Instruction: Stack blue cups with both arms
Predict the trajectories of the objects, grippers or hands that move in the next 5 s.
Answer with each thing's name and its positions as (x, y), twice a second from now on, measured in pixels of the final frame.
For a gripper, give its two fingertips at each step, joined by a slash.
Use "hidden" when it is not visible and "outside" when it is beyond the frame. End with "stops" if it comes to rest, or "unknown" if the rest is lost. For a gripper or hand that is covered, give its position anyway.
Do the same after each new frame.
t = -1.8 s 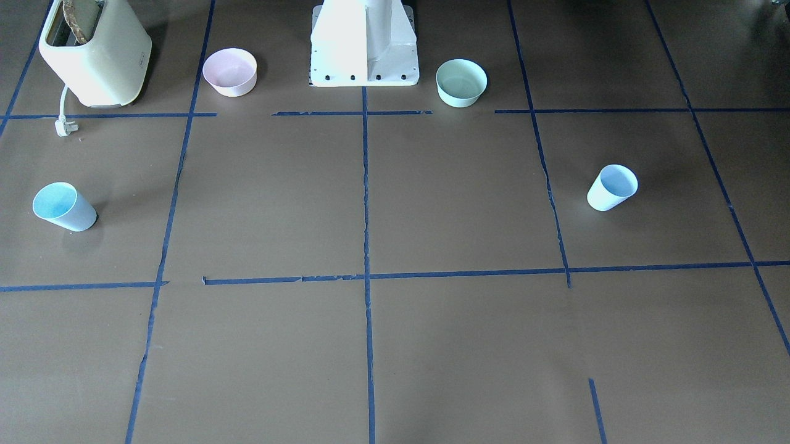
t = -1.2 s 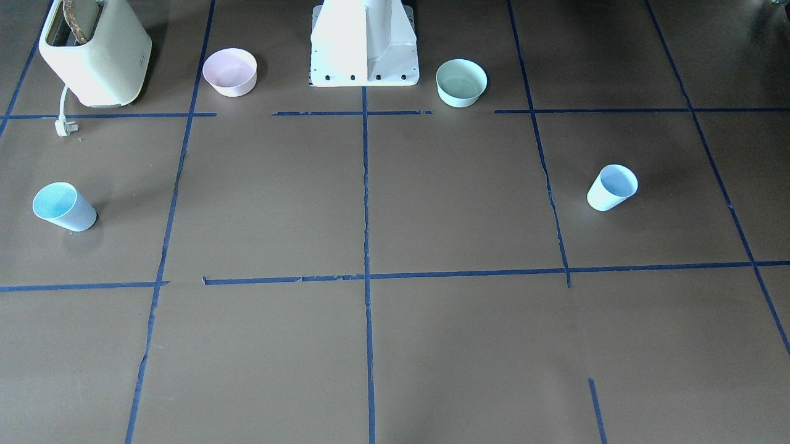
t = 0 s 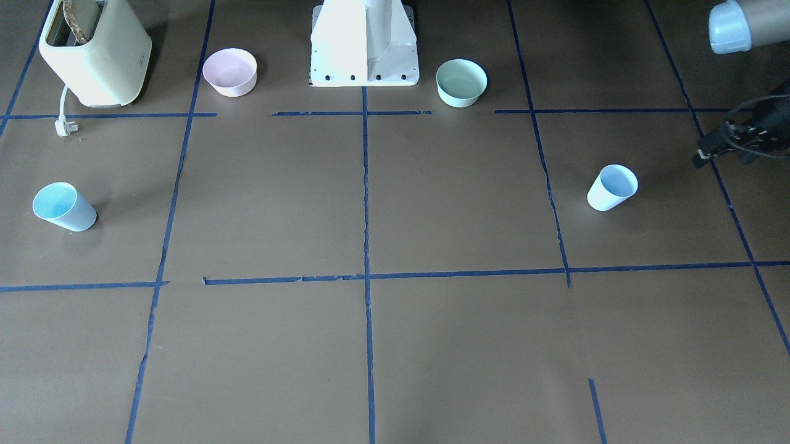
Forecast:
pale blue cup: (612, 187) (612, 187) (612, 187) (611, 186) (605, 180) (575, 173) (488, 164) (421, 162) (386, 172) (367, 178) (367, 178)
robot's left gripper: (740, 162)/(697, 165) (675, 175)/(636, 180) (654, 178)/(617, 182) (649, 181)/(613, 186) (629, 183)/(618, 185) (603, 174)/(602, 175) (522, 165)/(520, 165) (426, 154)/(424, 154) (388, 167)/(387, 167) (385, 171)/(378, 172) (419, 168)/(384, 172)

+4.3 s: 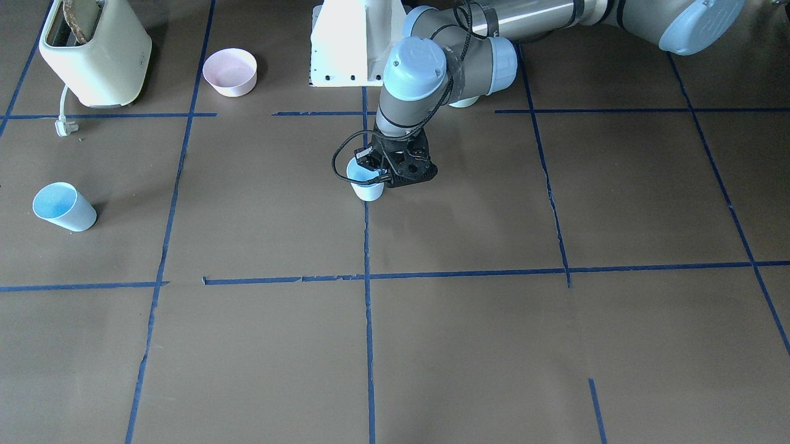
light blue cup: (64, 206) (64, 206) (64, 206) (64, 206) (64, 206) (64, 206) (84, 205) (127, 204) (170, 202) (240, 179) (310, 155)
robot's left gripper: (383, 171)/(381, 172) (398, 168)/(374, 172) (449, 168)/(408, 172) (522, 186)/(479, 189) (626, 198)/(582, 198) (677, 204)/(632, 203) (727, 213)/(680, 210) (781, 223)/(732, 215) outside/(754, 203) outside/(761, 198) outside/(776, 192)
robot's right gripper: outside outside (2, 190)/outside (7, 195)/outside (44, 208)/outside (67, 206)/(25, 206) (66, 208)/(43, 208) (71, 208)/(69, 208) (153, 206)/(151, 206) (266, 173)/(265, 173) (314, 154)/(313, 154)

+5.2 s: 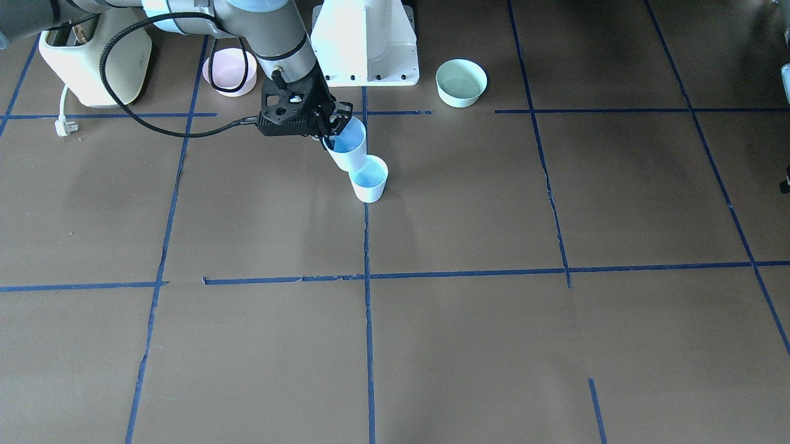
light blue cup: (346, 143) (354, 147) (363, 150) (367, 159) (368, 172) stops
robot's left gripper: outside/(781, 191) outside/(783, 188) outside/(783, 188) outside/(783, 188) outside/(783, 188) outside outside outside outside outside outside
robot's right gripper: (330, 148)/(329, 148) (347, 149)/(345, 149) (349, 153)/(348, 153) (355, 154)/(348, 154) (369, 150)/(328, 151) (296, 173)/(248, 176) (159, 198)/(105, 205) outside outside outside outside

